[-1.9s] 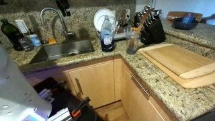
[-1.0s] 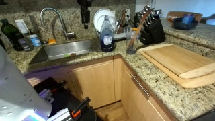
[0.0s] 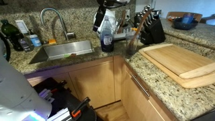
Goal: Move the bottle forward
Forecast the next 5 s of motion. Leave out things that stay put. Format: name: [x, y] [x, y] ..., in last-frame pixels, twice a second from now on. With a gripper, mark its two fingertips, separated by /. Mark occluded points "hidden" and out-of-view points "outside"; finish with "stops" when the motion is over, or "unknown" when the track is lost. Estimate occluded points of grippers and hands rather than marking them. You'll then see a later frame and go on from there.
gripper: [95, 30]/[97, 21] [92, 25]/[96, 16] [92, 30]/[99, 23] [98, 27]/[107, 23] [100, 26]/[110, 23] [103, 24]/[114, 24] [101, 25]/[111, 26] [98, 26]/[108, 26] [99, 26]/[109, 26] [105, 24]/[116, 23] [105, 24]/[115, 25]

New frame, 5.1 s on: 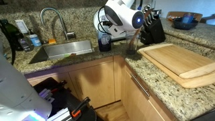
clear bottle of blue dish soap: [104, 35] [104, 35] [104, 35] [104, 35] [103, 35] [103, 35] [103, 35] [103, 35] [102, 35] [94, 32] [87, 29]
gripper: [105, 24]/[115, 25] [103, 26]/[113, 26] [100, 23]/[110, 23] [97, 19]/[107, 20] [95, 20]/[105, 20] [95, 20]/[105, 20] [96, 21]/[103, 22] [99, 18]/[103, 18] [99, 18]/[102, 18] [87, 17]/[91, 17] [78, 13]/[82, 13]

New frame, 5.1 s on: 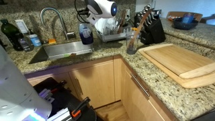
clear bottle of blue dish soap: [85, 28] [80, 28] [75, 27] [77, 25] [79, 27] [79, 25] [79, 26] [79, 27] [78, 28] [80, 28] [81, 28]
gripper: [78, 13]/[81, 12] [76, 16]/[80, 16] [66, 15]/[69, 15] [68, 11]/[71, 10] [71, 13]/[74, 12] [72, 10]/[75, 10] [73, 14]/[76, 14] [71, 12]/[74, 12] [71, 15]/[74, 14] [72, 14]/[75, 13] [73, 14]/[76, 13]

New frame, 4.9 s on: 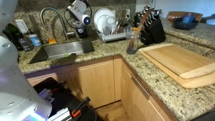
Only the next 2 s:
gripper: [72, 14]/[75, 14] [75, 14]/[78, 13] [75, 14]/[80, 13] [74, 14]/[80, 14] [75, 16]/[83, 15]

